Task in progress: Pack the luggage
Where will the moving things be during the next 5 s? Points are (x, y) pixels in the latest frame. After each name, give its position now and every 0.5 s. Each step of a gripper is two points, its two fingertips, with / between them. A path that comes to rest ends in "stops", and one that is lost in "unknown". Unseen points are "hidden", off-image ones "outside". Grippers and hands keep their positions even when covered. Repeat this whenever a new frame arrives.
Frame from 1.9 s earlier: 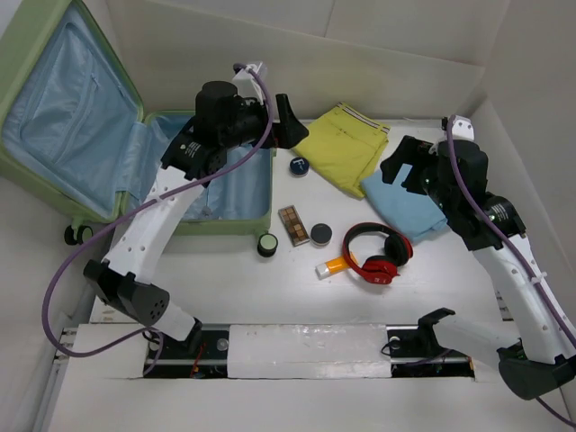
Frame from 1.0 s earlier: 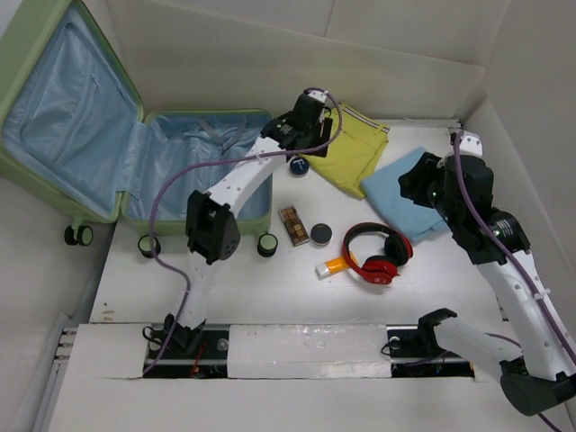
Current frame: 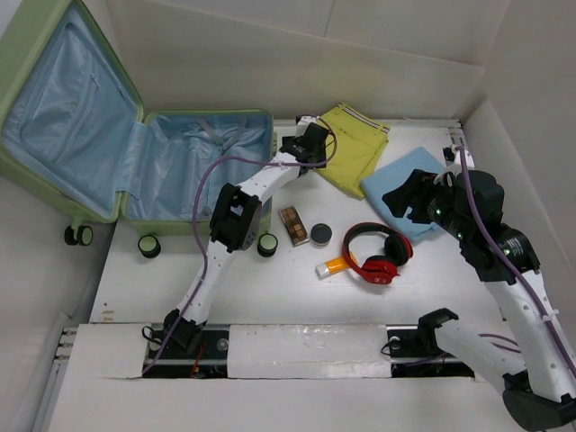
dark blue round jar: (300, 167) (300, 167) (300, 167) hidden (213, 194) (215, 188) stops
robot's left gripper: (292, 163)/(315, 162) (286, 169)/(309, 166) (290, 168)/(308, 166) (307, 146)/(328, 145) (203, 191)/(219, 180) (206, 186)/(231, 171) (303, 155)/(328, 144) (320, 188)/(336, 172) (324, 178)/(334, 159) (328, 168)/(330, 166) (328, 152)/(331, 150)
robot's right gripper: (385, 195)/(404, 197) (385, 199)/(405, 200) (383, 200)/(403, 201) (384, 198)/(403, 199) (377, 202)/(396, 203) (375, 201)/(399, 203) (387, 187)/(406, 191) (392, 194)/(412, 199) (392, 196)/(413, 201) (397, 197)/(417, 202) (399, 195)/(419, 199)

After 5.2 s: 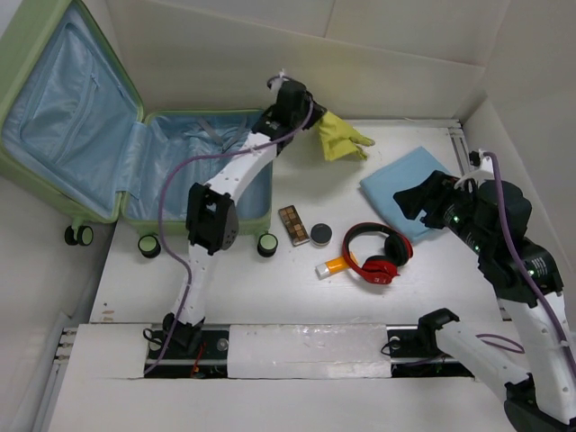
folded yellow garment: (337, 135) (261, 70) (202, 102) (196, 148) (198, 173) (199, 175) (197, 182) (192, 189) stops
folded light blue cloth: (413, 193) (413, 193) (413, 193) (413, 193) (413, 193) (413, 193) (413, 193) (413, 193) (409, 188) (401, 179) (394, 170)
robot's left gripper: (321, 111)/(324, 108) (237, 32)/(239, 28) (200, 80)/(201, 77) (194, 162)/(196, 160) (179, 197)/(184, 179) (172, 147)/(177, 138) (183, 207)/(184, 204) (263, 106)/(276, 97) (355, 203)/(371, 203) (351, 198)/(368, 198) (345, 173)/(364, 169)
robot's right gripper: (396, 192)/(416, 197) (391, 188)/(410, 192) (384, 181)/(403, 185) (375, 190)/(394, 194) (368, 191)/(390, 195) (376, 194)/(377, 195) (384, 198)/(385, 198) (401, 192)/(421, 204) (438, 213)/(451, 229) (418, 216)/(419, 217) (383, 188)/(384, 189)

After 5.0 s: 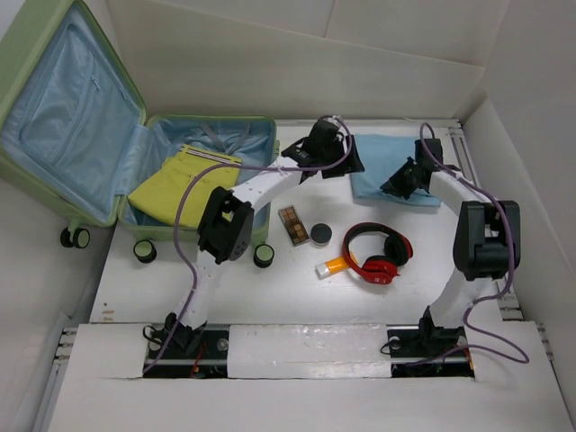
folded light blue cloth: (393, 170) (392, 174) (393, 173) (397, 171) (377, 154) (247, 84) (223, 131) (211, 152) (200, 169) stops
robot's left gripper: (345, 173)/(364, 169) (338, 179)/(357, 173) (345, 176)/(361, 169) (364, 174)/(367, 173) (371, 133)/(373, 132) (236, 56)/(238, 54) (191, 141)/(192, 138) (179, 172)/(180, 170) (161, 190)/(165, 183) (204, 147)/(212, 140) (296, 200)/(307, 200)
robot's right gripper: (383, 188)/(384, 189) (398, 181)/(415, 198) (392, 181)/(411, 195) (385, 174)/(404, 185) (389, 171)/(408, 181) (387, 175)/(405, 185) (383, 168)/(399, 178) (372, 175)/(388, 184) (367, 177)/(383, 186) (383, 193)/(383, 193) (353, 239)/(371, 243)

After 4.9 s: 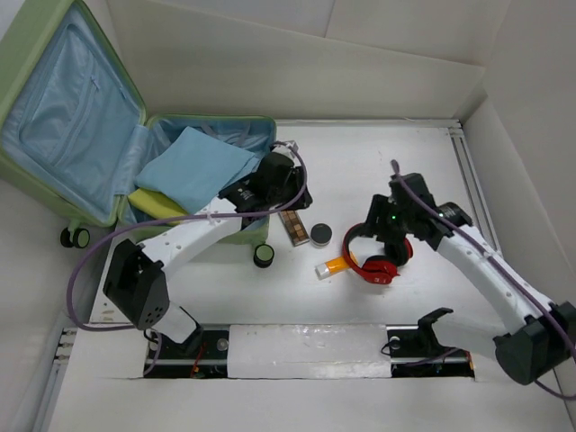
red and black headphones: (378, 253) (378, 253) (388, 231) (263, 190) (241, 191) (243, 196) (243, 194) (240, 187) (245, 171) (241, 183) (240, 184)
robot's left gripper: (300, 199)/(311, 199) (271, 176)/(286, 174) (262, 120)/(279, 118) (252, 68)/(269, 66) (244, 98)/(262, 95) (262, 156)/(282, 153) (235, 190)/(265, 190) (213, 181)/(240, 179) (227, 169)/(236, 167) (203, 181)/(231, 169) (255, 160)/(283, 158)
robot's right gripper: (360, 233)/(376, 238) (342, 257)/(356, 258) (357, 216)/(358, 216) (237, 164)/(242, 164) (254, 176)/(270, 178) (324, 181)/(325, 181) (339, 193)/(351, 194) (342, 204)/(354, 206) (340, 204)/(352, 207) (337, 206)/(350, 208) (352, 201)/(355, 201)

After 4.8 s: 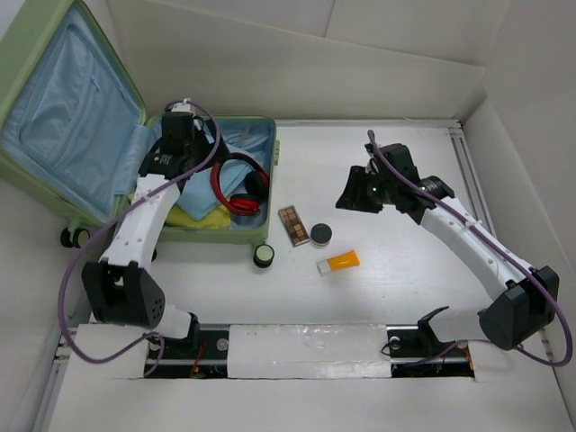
round jar with black lid: (321, 235) (321, 235) (321, 235) (322, 230) (322, 225) (303, 180) (201, 162) (177, 162) stops
robot's left gripper: (203, 162)/(229, 152) (301, 208)/(333, 215) (307, 230)/(335, 241) (318, 227)/(335, 233) (318, 228)/(334, 235) (303, 174)/(323, 176) (162, 152)/(181, 136) (208, 150)/(239, 136) (294, 227)/(322, 229) (289, 235)/(313, 233) (295, 232)/(308, 230)
robot's right gripper: (337, 205)/(348, 206) (385, 206)/(399, 212) (386, 233)/(401, 239) (377, 249)/(393, 257) (361, 262)/(379, 269) (350, 267)/(368, 273) (337, 263)/(355, 267) (338, 258)/(349, 260) (355, 250)/(362, 252) (359, 254)/(373, 258) (362, 259)/(376, 262)

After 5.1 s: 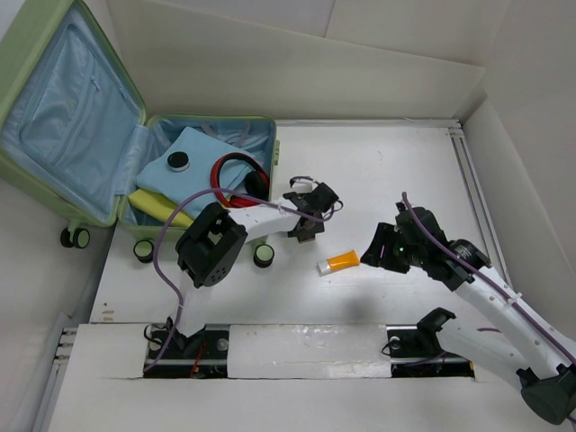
brown eyeshadow palette: (302, 223) (327, 195) hidden (190, 171) stops
orange tube with white cap: (338, 263) (338, 263) (338, 263) (338, 263) (337, 258) (328, 233) (327, 230) (327, 229) (329, 227) (328, 193) (216, 106)
robot's left gripper: (298, 231)/(313, 229) (292, 163)/(308, 157) (182, 167)/(195, 156) (182, 177)/(207, 158) (196, 179)/(223, 162) (270, 188)/(302, 190) (313, 214)/(343, 229) (316, 214)/(341, 232) (321, 230)/(331, 238) (325, 218)/(334, 224) (223, 124)/(234, 120)
robot's right gripper: (362, 259)/(377, 262) (360, 259)/(375, 262) (350, 258)/(365, 261) (337, 261)/(358, 265) (326, 265)/(350, 272) (317, 232)/(338, 239) (381, 211)/(382, 212) (400, 229)/(400, 229) (400, 229)/(406, 233) (396, 221)/(405, 227) (367, 232)/(379, 236)

